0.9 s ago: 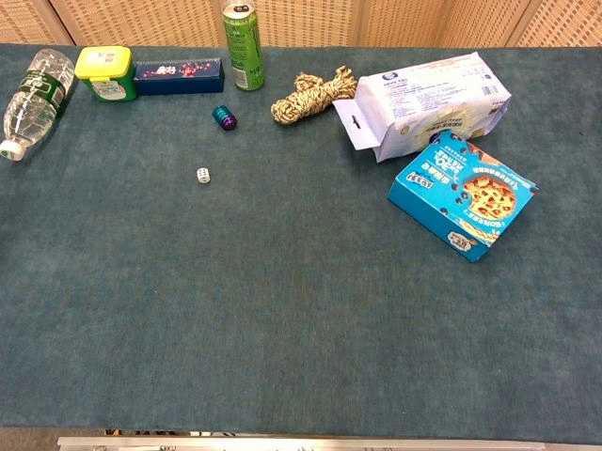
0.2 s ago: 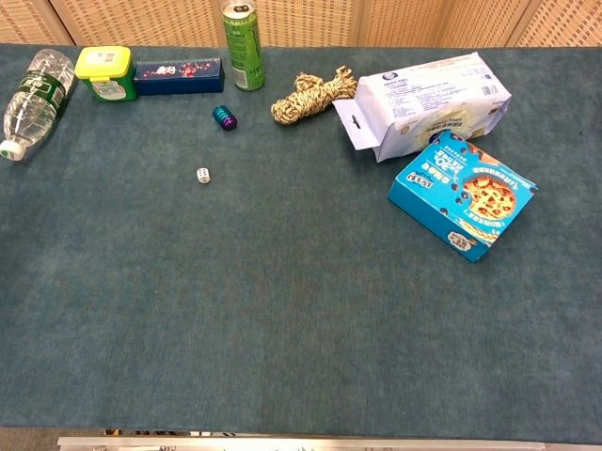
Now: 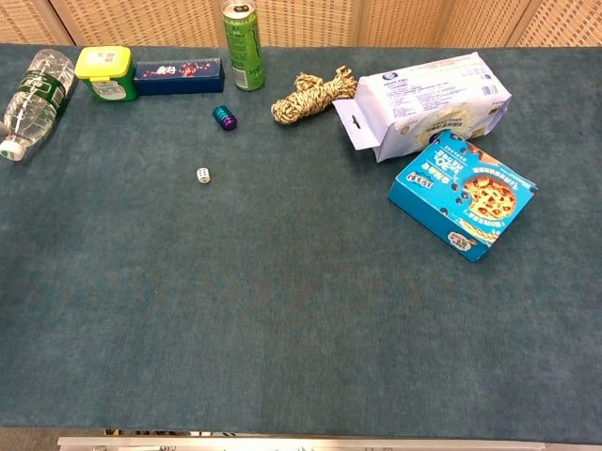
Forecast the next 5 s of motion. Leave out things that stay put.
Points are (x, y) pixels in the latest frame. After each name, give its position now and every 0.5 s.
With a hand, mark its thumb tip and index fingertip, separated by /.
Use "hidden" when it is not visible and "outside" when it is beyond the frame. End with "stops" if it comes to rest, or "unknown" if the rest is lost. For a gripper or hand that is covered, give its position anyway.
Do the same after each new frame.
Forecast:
five-fingered robot hand: outside (64, 163)/(110, 154) (121, 175)/(166, 165) (139, 177)/(177, 168) (158, 180)/(193, 172) (172, 184)/(207, 177) (175, 187)/(209, 179) (174, 189)/(208, 180) (170, 189)/(202, 179) (171, 182)/(204, 173) (173, 175)/(205, 164)

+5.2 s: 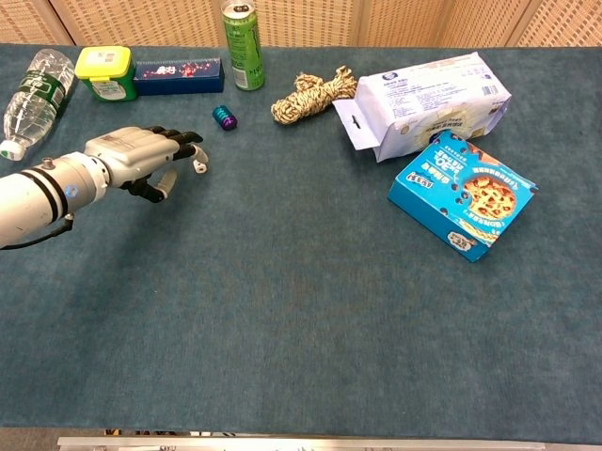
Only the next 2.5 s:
five-fingered robot hand: (173, 172)/(206, 161) (178, 176)/(211, 164) (172, 180)/(204, 170) (168, 173)/(199, 162) (160, 158)/(193, 145) (150, 144)/(185, 128)

